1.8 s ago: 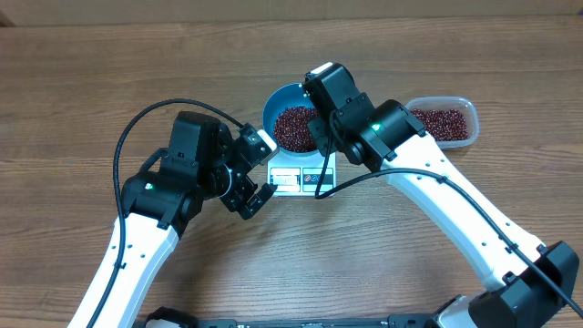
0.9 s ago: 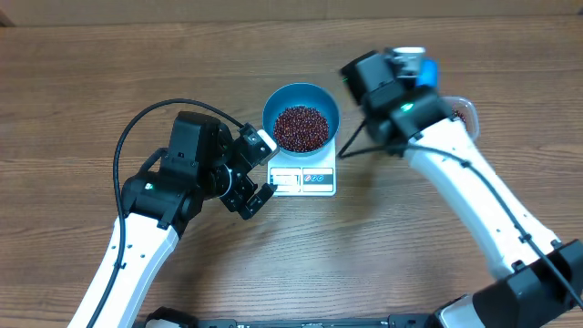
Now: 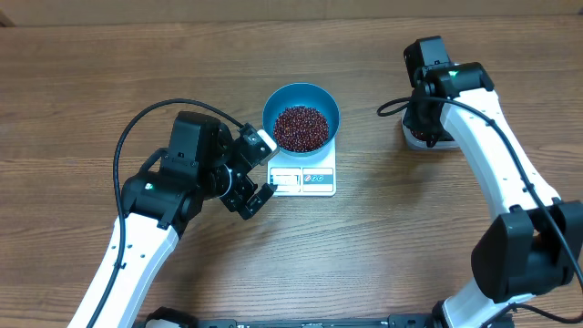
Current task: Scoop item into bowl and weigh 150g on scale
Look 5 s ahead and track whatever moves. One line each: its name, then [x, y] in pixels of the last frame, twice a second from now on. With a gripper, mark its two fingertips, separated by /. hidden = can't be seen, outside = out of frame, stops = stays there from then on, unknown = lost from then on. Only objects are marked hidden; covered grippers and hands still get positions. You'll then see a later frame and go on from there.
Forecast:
blue plastic scoop: hidden hidden [435, 127] [437, 127] [439, 127] [440, 125] [437, 116] [433, 97] [388, 91] [346, 89] [332, 91]
robot's right gripper: [437, 125]/[437, 125] [433, 127]/[433, 127] [424, 127]/[424, 127] [419, 128]/[419, 128] [427, 129]/[427, 129] [444, 126]/[444, 126] [437, 122]/[437, 122] [435, 108]/[435, 108] [390, 106]/[390, 106] [347, 110]/[347, 110] [341, 113]/[341, 113]

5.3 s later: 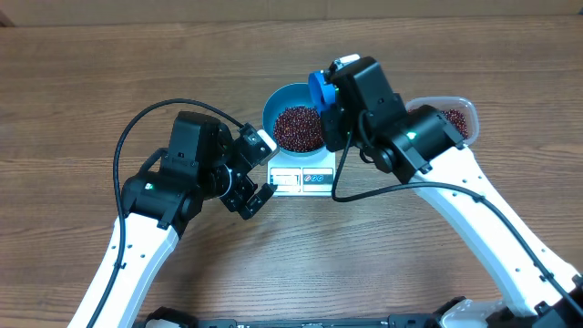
robot's right gripper: [335, 117]/[335, 117] [332, 119]/[332, 119] [336, 117]/[337, 117] [333, 119]/[333, 119] [330, 118]/[330, 118] [330, 119]/[331, 119] [330, 119]/[330, 119] [332, 120]/[332, 120] [332, 120]/[332, 120] [352, 113]/[352, 113] [440, 112]/[440, 112]

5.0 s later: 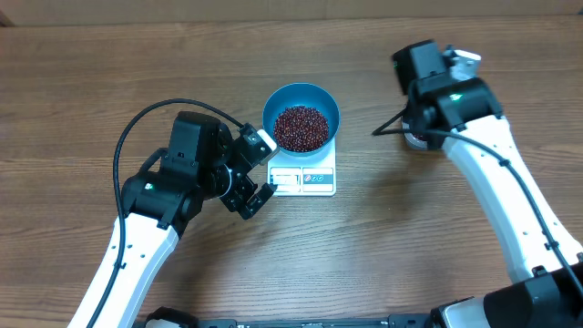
blue plastic scoop: hidden hidden hidden hidden hidden hidden hidden [439, 123] [417, 113] [371, 97] [343, 94]
robot's right gripper: [444, 112]/[444, 112] [436, 129]/[436, 129] [431, 129]/[431, 129] [427, 137]/[427, 137] [414, 135]/[414, 135] [422, 134]/[422, 134] [433, 132]/[433, 132] [435, 133]/[435, 133] [431, 121]/[431, 121] [378, 113]/[378, 113] [343, 118]/[343, 118]

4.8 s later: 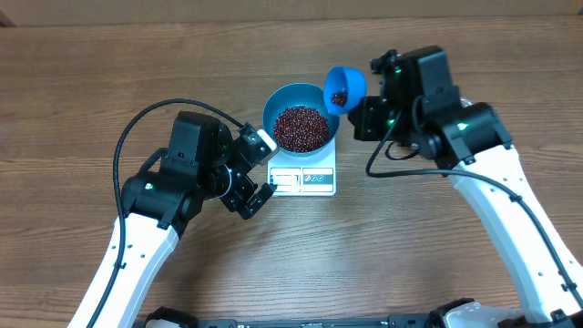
blue plastic scoop: [349, 92] [336, 95] [326, 101] stops
robot's right gripper: [354, 116]/[354, 116] [339, 119]/[339, 119] [331, 127]/[331, 127] [331, 129]/[331, 129] [333, 127]/[333, 127] stops

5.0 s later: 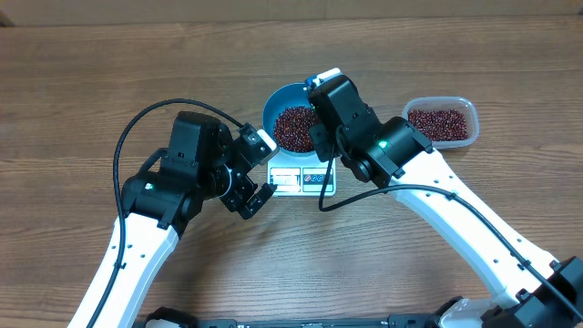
blue plastic scoop: [325, 97] [343, 92] [394, 85] hidden hidden hidden [372, 87] [333, 99] [322, 109] hidden hidden
robot's right gripper: [331, 124]/[331, 124] [344, 114]/[344, 114] [395, 102]/[395, 102] [427, 112]/[427, 112] [440, 124]/[440, 124] [462, 131]/[462, 131] [376, 106]/[376, 106] [328, 126]/[328, 126] [329, 128]/[329, 128] [326, 132]/[326, 132] [322, 133]/[322, 133]

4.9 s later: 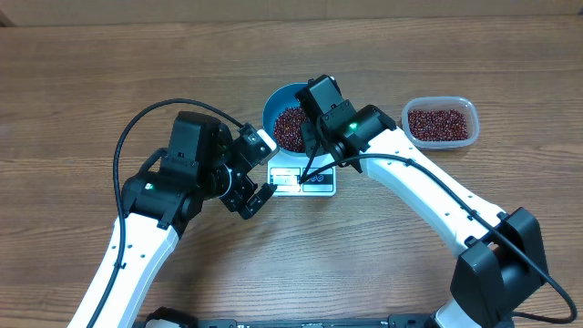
blue plastic scoop: hidden [317, 117] [310, 116] [302, 117] [314, 111] [309, 113] [325, 97] [350, 81] [345, 85] [340, 89] [322, 99]
robot's right gripper: [323, 132]/[323, 132] [320, 134]/[320, 134] [314, 137]/[314, 137] [306, 138]/[306, 138] [319, 126]/[319, 126] [316, 128]/[316, 128] [320, 123]/[320, 123] [366, 102]/[366, 102] [391, 102]/[391, 102] [352, 112]/[352, 112] [326, 127]/[326, 127]

